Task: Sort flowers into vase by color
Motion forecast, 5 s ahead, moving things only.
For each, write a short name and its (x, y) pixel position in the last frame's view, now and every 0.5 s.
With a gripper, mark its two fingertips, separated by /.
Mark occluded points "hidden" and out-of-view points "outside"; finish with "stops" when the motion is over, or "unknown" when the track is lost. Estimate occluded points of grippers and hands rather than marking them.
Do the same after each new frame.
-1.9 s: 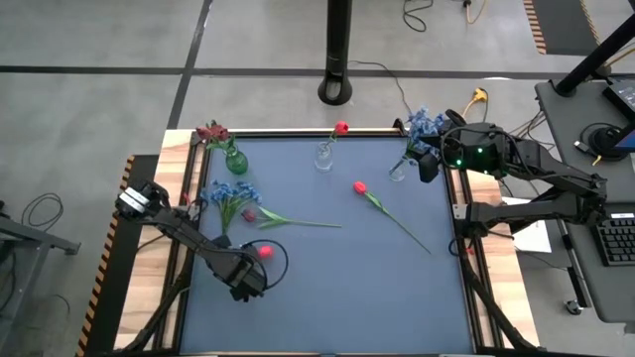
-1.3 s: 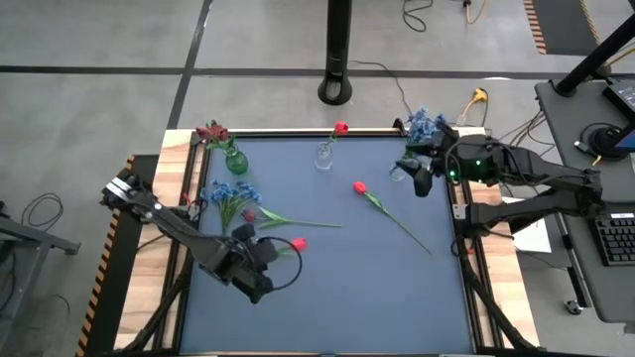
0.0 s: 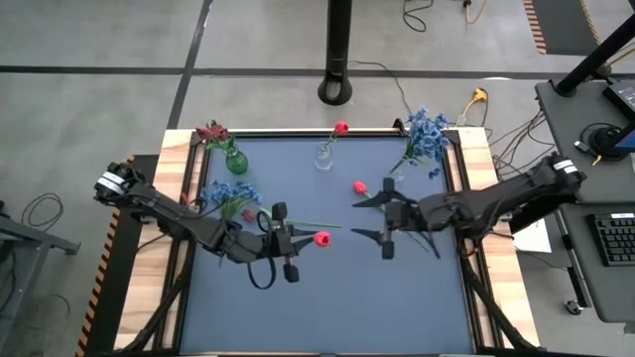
red tulip: (316, 239) (316, 238) (319, 227) (321, 218) (326, 221) (329, 220) (324, 197) (316, 168) (309, 139) (310, 126) (313, 117)
robot's left gripper: (320, 235)/(320, 235) (321, 231)/(321, 232) (322, 222)/(323, 223) (326, 217)/(326, 218) (330, 217)/(331, 218) (329, 214)/(331, 221) (294, 210)/(299, 224) (268, 216)/(273, 230) (250, 243)/(254, 256) stops
robot's right gripper: (352, 228)/(353, 207) (330, 236)/(331, 215) (323, 239)/(324, 217) (321, 229)/(323, 210) (321, 227)/(322, 213) (322, 221)/(322, 220) (333, 193)/(333, 192) (331, 154)/(331, 153) (306, 136)/(307, 135) (305, 115)/(305, 114) (311, 107)/(312, 107)

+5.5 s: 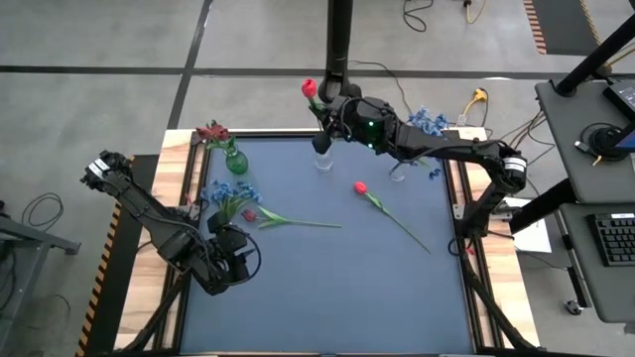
red tulip: (316, 108) (312, 112) (313, 113) (312, 117) (312, 123) (312, 129) stops
robot's left gripper: (249, 236)/(254, 248) (249, 236)/(254, 248) (249, 235)/(254, 248) (249, 235)/(254, 248) (249, 235)/(254, 248) (249, 235)/(254, 248) (249, 234)/(254, 246) (274, 223)/(278, 237) (285, 220)/(288, 232) (283, 221)/(285, 232) (271, 227)/(274, 239)
robot's right gripper: (311, 108)/(311, 107) (308, 110)/(308, 110) (308, 113)/(309, 112) (309, 114)/(309, 114) (309, 115)/(312, 111) (308, 117)/(314, 109) (308, 115)/(317, 104) (322, 120)/(330, 106) (348, 155)/(352, 139) (360, 192)/(362, 177) (336, 224)/(336, 210)

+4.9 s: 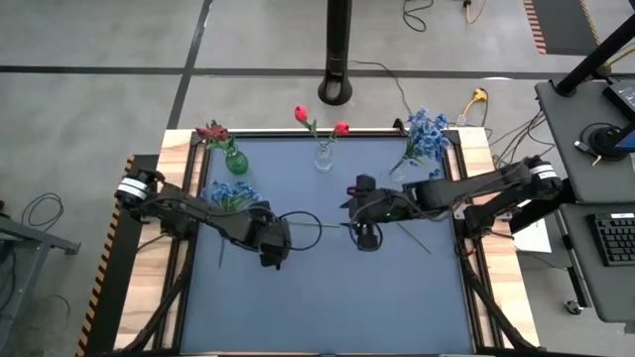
dark red tulip: (281, 219) (281, 219) (281, 219) (281, 219) (281, 219) (286, 217) (302, 218) (315, 223) stops
robot's left gripper: (273, 224)/(276, 236) (271, 232)/(274, 244) (263, 231)/(269, 245) (263, 229)/(269, 242) (262, 226)/(269, 239) (262, 225)/(270, 238) (277, 249)/(280, 264) (302, 261)/(301, 273) (310, 228)/(311, 243) (321, 211)/(325, 232) (327, 219)/(328, 228)
robot's right gripper: (342, 222)/(342, 208) (316, 230)/(317, 217) (295, 229)/(296, 217) (288, 225)/(289, 214) (289, 224)/(289, 223) (292, 220)/(292, 220) (316, 217)/(316, 217) (328, 228)/(328, 228) stops

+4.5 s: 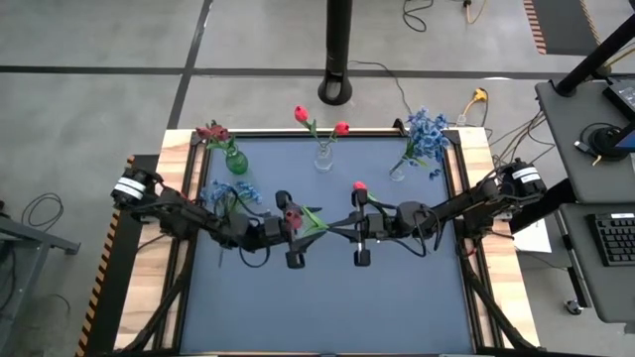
dark red tulip: (315, 224) (315, 224) (312, 221) (297, 200) (267, 176) (234, 151) (231, 146) (230, 148) (238, 155) (239, 145) (238, 135)
robot's left gripper: (321, 211)/(325, 232) (327, 219)/(328, 228) (327, 219)/(327, 220) (312, 198)/(312, 198) (277, 176)/(278, 177) (250, 151)/(250, 152) (241, 143)/(242, 144) (239, 144)/(240, 144) (253, 153)/(254, 153) (245, 138)/(246, 138) (240, 126)/(241, 126)
robot's right gripper: (327, 227)/(327, 227) (327, 228)/(327, 227) (327, 229)/(327, 223) (333, 220)/(335, 206) (346, 219)/(347, 204) (345, 217)/(346, 203) (344, 214)/(346, 200) (343, 217)/(344, 203) (334, 223)/(336, 210) stops

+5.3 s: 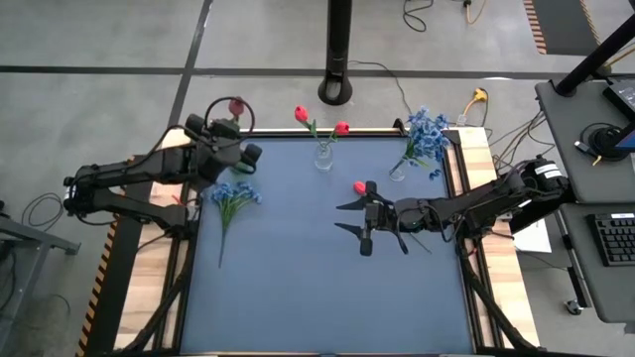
robot's left gripper: (236, 120)/(236, 120) (235, 116)/(235, 116) (235, 117)/(236, 117) (240, 115)/(240, 115) (237, 118)/(238, 118) (236, 118)/(238, 119) (233, 116)/(238, 118) (231, 116)/(240, 119) (233, 112)/(246, 117) (232, 106)/(244, 113) (254, 159)/(264, 172)
robot's right gripper: (335, 223)/(336, 209) (335, 223)/(336, 209) (335, 223)/(336, 209) (335, 223)/(336, 209) (335, 223)/(336, 209) (335, 223)/(336, 209) (335, 223)/(336, 209) (335, 223)/(336, 209) (335, 223)/(336, 209) (335, 223)/(336, 209) (346, 226)/(349, 214)

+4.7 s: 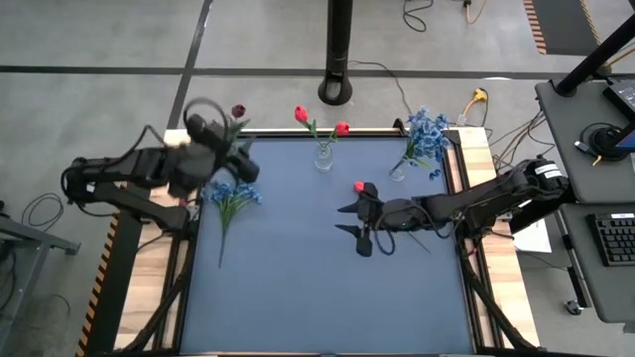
red tulip: (383, 209) (383, 209) (383, 209) (383, 209) (382, 210) (382, 211) (374, 207) (341, 182) (329, 158) (323, 134) (317, 110)
robot's left gripper: (244, 124)/(256, 133) (262, 191)/(269, 205) (262, 243)/(266, 257) (290, 267)/(291, 280) (304, 267)/(304, 280) (304, 266)/(305, 279) (304, 265)/(305, 278) (307, 258)/(308, 270) (305, 253)/(306, 265) (291, 250)/(294, 261) (282, 242)/(286, 253)
robot's right gripper: (336, 224)/(337, 211) (360, 227)/(363, 215) (376, 218)/(382, 208) (372, 211)/(378, 201) (374, 210)/(380, 201) (374, 209)/(377, 205) (369, 209)/(369, 209) (332, 189)/(332, 189) (322, 141)/(322, 141) (312, 106)/(312, 106) (315, 99)/(315, 99)

